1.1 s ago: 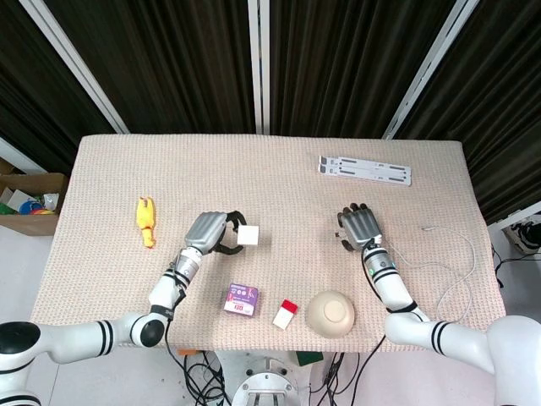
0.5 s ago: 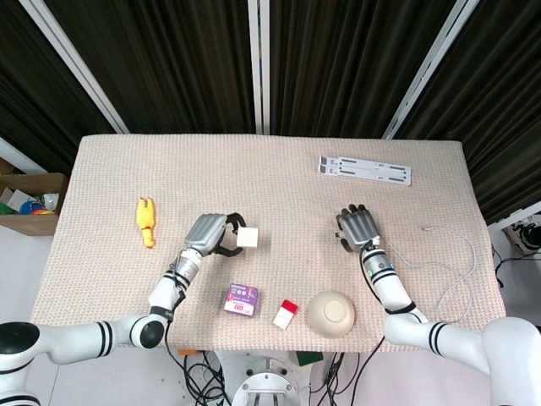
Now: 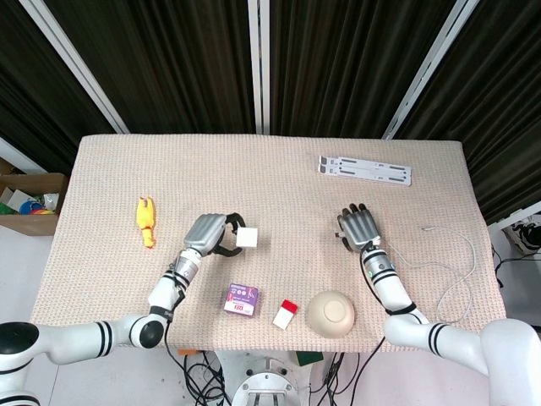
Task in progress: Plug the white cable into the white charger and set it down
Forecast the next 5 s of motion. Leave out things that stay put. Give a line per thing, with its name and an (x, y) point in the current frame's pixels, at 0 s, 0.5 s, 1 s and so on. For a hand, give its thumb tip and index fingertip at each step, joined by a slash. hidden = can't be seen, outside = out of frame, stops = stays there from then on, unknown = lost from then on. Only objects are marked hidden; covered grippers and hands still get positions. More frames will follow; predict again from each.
white charger: (247, 237) (245, 237) (243, 232) (243, 224) (251, 218) (256, 215) (257, 216) stops
white cable: (427, 264) (426, 263) (424, 262) (421, 261) (409, 261) (397, 261) (394, 261) (392, 261) stops
left robot hand: (241, 250)/(244, 227) (239, 250)/(242, 227) (237, 244)/(240, 221) (236, 236)/(239, 213) (246, 232)/(248, 207) (251, 229)/(251, 205) (252, 230)/(253, 206) stops
right robot hand: (343, 239)/(340, 225) (341, 237)/(338, 224) (342, 231)/(339, 219) (340, 224)/(337, 212) (316, 221)/(311, 208) (291, 221)/(286, 208) (285, 221)/(279, 208) (281, 222)/(275, 208) (279, 222)/(273, 209) stops

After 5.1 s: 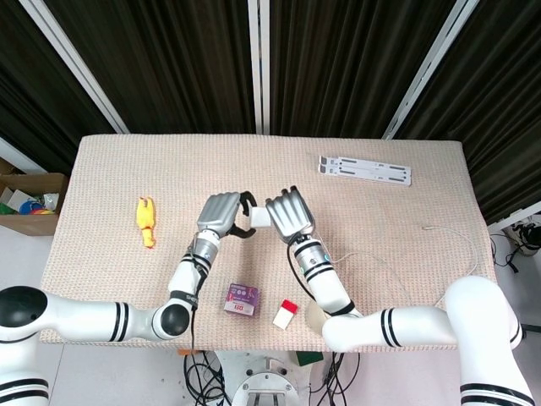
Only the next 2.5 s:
white charger: (260, 217) (261, 217) (260, 217) (258, 218) (253, 222) (248, 222)
left robot hand: (254, 230)/(255, 206) (256, 231)/(256, 206) (254, 230)/(255, 206) (252, 231)/(253, 208) (242, 230)/(244, 205) (216, 217)/(217, 183)
right robot hand: (275, 222)/(269, 208) (274, 221)/(268, 207) (278, 222)/(270, 200) (288, 240)/(270, 192) (305, 249)/(289, 195) (359, 241)/(354, 182)

